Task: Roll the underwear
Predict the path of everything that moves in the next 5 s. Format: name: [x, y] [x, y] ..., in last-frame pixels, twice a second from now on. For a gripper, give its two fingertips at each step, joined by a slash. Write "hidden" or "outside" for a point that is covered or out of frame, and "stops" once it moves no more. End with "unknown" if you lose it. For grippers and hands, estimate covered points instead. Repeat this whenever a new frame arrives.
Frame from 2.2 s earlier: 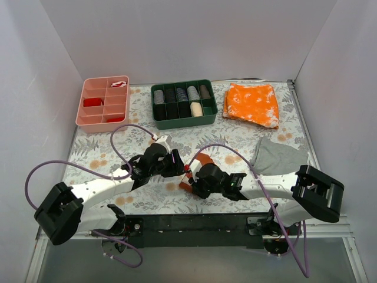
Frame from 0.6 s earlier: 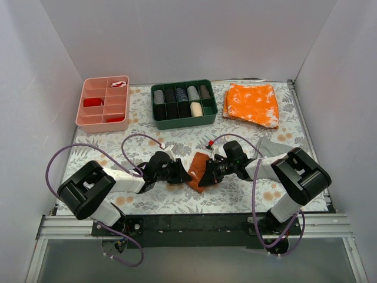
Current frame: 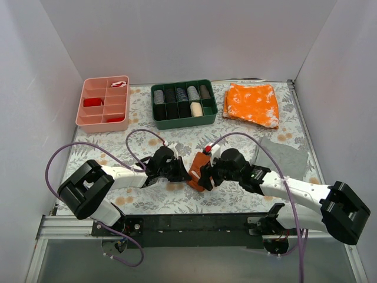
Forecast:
robot's left gripper: [190, 178]/[191, 178] [189, 179]/[190, 179] [189, 179]/[190, 179] [179, 168]/[192, 167] [178, 177]/[190, 177] [185, 177]/[196, 176] [191, 180]/[194, 179] [193, 179]/[194, 179] [191, 180]/[192, 180] stops
robot's right gripper: [197, 183]/[206, 173] [194, 191]/[203, 179] [198, 185]/[198, 185] [200, 182]/[200, 182] [202, 184]/[202, 184] [204, 183]/[204, 183] [205, 184]/[205, 184] [208, 172]/[217, 166] [197, 192]/[206, 180] [196, 193]/[201, 184] [195, 192]/[199, 185]

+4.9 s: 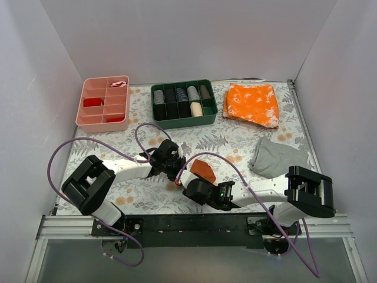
rust-orange underwear: [199, 175] [197, 175] [193, 176] [189, 177] [189, 177] [190, 177] [189, 177] [189, 177] [189, 177] [190, 177] [192, 177]
robot's left gripper: [189, 182]/[190, 182] [183, 178]/[190, 178] [170, 169]/[183, 165] [170, 172]/[181, 169] [170, 177]/[182, 174] [174, 178]/[183, 175] [179, 177]/[181, 177] [179, 177]/[180, 176] [179, 177]/[181, 176] [179, 177]/[181, 177] [173, 171]/[182, 169]
robot's right gripper: [195, 194]/[200, 185] [195, 189]/[196, 187] [189, 187]/[191, 185] [189, 184]/[189, 183] [190, 182]/[191, 182] [191, 182]/[191, 182] [191, 182]/[192, 182] [196, 177]/[202, 173] [189, 185]/[197, 177] [193, 182]/[193, 182] [197, 183]/[197, 183]

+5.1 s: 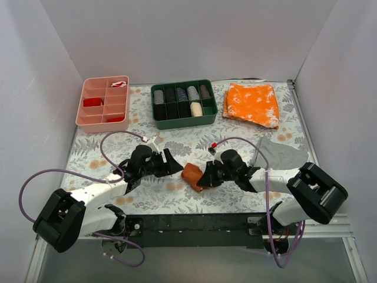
rust-orange underwear: [193, 177] [193, 181] [193, 184] [193, 184] [192, 184] [192, 184] hidden [201, 183] [204, 163] [213, 130] [215, 110]
robot's left gripper: [173, 170]/[183, 167] [174, 177]/[184, 175] [183, 180]/[188, 178] [185, 177]/[187, 177] [185, 178]/[187, 178] [185, 178]/[187, 178] [185, 179]/[187, 178] [169, 176]/[184, 172] [163, 169]/[179, 163] [165, 162]/[183, 157] [166, 158]/[185, 154]
robot's right gripper: [198, 183]/[198, 183] [196, 188]/[196, 188] [196, 185]/[196, 186] [192, 184]/[198, 184] [194, 184]/[207, 176] [189, 193]/[200, 181] [189, 195]/[198, 184] [195, 192]/[198, 190] [211, 163]/[214, 162] [218, 134]/[222, 133] [220, 111]/[224, 110]

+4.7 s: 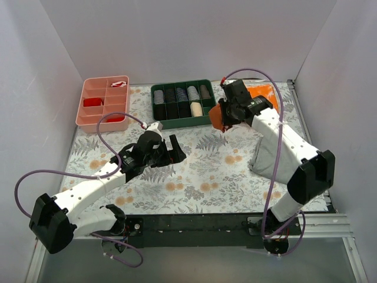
rust-orange underwear: [218, 117] [212, 104] [210, 103] [210, 108] [210, 116] [214, 121] [215, 119] [214, 118] [216, 121] stops
green divided organizer tray: [183, 104] [183, 104] [183, 104] [183, 105] [185, 109] [189, 113] stops
robot's left gripper: [166, 159]/[185, 155] [162, 150]/[181, 144] [161, 136]/[180, 130] [161, 142]/[179, 136] [161, 143]/[179, 137] [162, 146]/[180, 140] stops
robot's right gripper: [223, 123]/[226, 122] [216, 104]/[220, 103] [214, 108]/[217, 107] [208, 112]/[211, 111] [208, 121]/[211, 120] [215, 127]/[217, 126] [216, 122]/[219, 121] [213, 119]/[217, 118] [217, 119]/[221, 119] [214, 126]/[217, 125] [213, 129]/[216, 129]

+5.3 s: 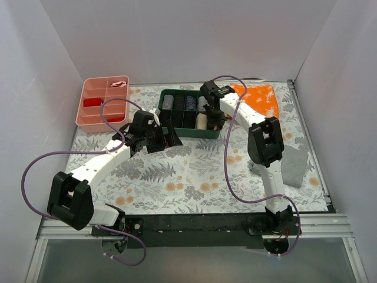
robot's right gripper: [213, 130]/[216, 129] [211, 132]/[214, 132] [207, 126]/[220, 124] [212, 121]/[216, 121] [214, 125]/[214, 125] [215, 132]/[215, 132] [214, 120]/[214, 120] [212, 119]/[212, 119] [212, 116]/[212, 116] [216, 121]/[216, 121] [216, 130]/[216, 130]

